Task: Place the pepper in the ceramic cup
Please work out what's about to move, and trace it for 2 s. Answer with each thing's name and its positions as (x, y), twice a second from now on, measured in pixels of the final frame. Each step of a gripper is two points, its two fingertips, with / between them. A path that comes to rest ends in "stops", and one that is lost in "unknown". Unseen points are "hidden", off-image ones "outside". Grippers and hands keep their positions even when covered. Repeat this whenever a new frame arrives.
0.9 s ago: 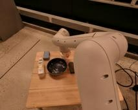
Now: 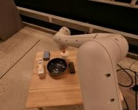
small red pepper: (64, 51) (64, 51) (64, 52) (63, 53) (64, 54)
robot's right gripper: (63, 51)/(64, 50) (64, 51)/(64, 50) (64, 52)/(64, 51) (62, 53)/(64, 52) (59, 55)/(69, 52)

